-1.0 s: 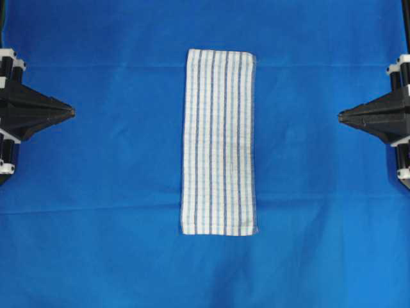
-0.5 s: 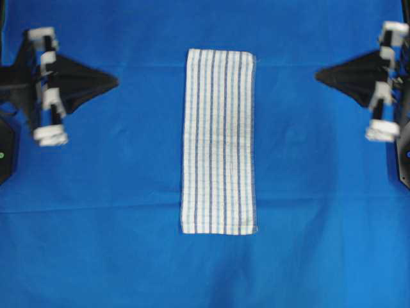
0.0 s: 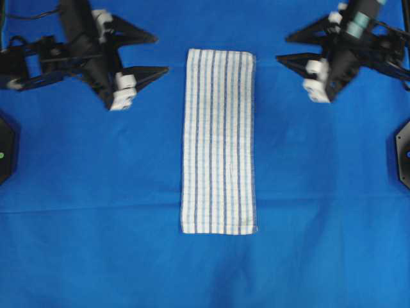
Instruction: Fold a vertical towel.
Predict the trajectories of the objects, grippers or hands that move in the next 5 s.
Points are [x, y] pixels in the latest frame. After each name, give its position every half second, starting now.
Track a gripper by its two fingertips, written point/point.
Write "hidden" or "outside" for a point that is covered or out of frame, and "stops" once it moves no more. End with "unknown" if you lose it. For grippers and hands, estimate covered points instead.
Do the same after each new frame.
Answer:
blue-striped white towel: [219, 142] [219, 142] [219, 142] [219, 142] [220, 134] [222, 112] [221, 104] [220, 129] [219, 144] stops
robot's left gripper: [155, 38]/[168, 75] [175, 30]/[193, 63] [186, 35]/[203, 66] [191, 45]/[196, 55] [193, 46]/[197, 52] [195, 6]/[199, 12] [193, 11]/[197, 18] [192, 73]/[194, 81] [192, 146]/[192, 154] [187, 163]/[186, 171] [189, 164]/[188, 176]
robot's right gripper: [275, 67]/[290, 33] [255, 63]/[272, 33] [248, 66]/[264, 38] [250, 60]/[256, 49] [251, 57]/[257, 46] [254, 21]/[262, 10] [257, 18]/[265, 7] [259, 83]/[263, 69] [253, 148]/[255, 134] [252, 168]/[253, 154] [252, 174]/[253, 160]

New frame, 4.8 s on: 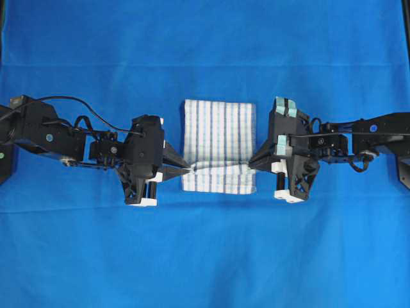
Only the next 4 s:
robot's left gripper: [187, 165]/[186, 173] [190, 160]/[187, 187] [179, 155]/[175, 184] [139, 131]/[133, 166] [73, 109]/[67, 145] [52, 111]/[47, 144] [56, 111]/[53, 142] stops
robot's right gripper: [253, 171]/[253, 157] [247, 195]/[247, 164] [251, 205]/[248, 164] [295, 164]/[290, 116] [348, 153]/[341, 102] [364, 156]/[358, 110] [358, 160]/[352, 117] stops

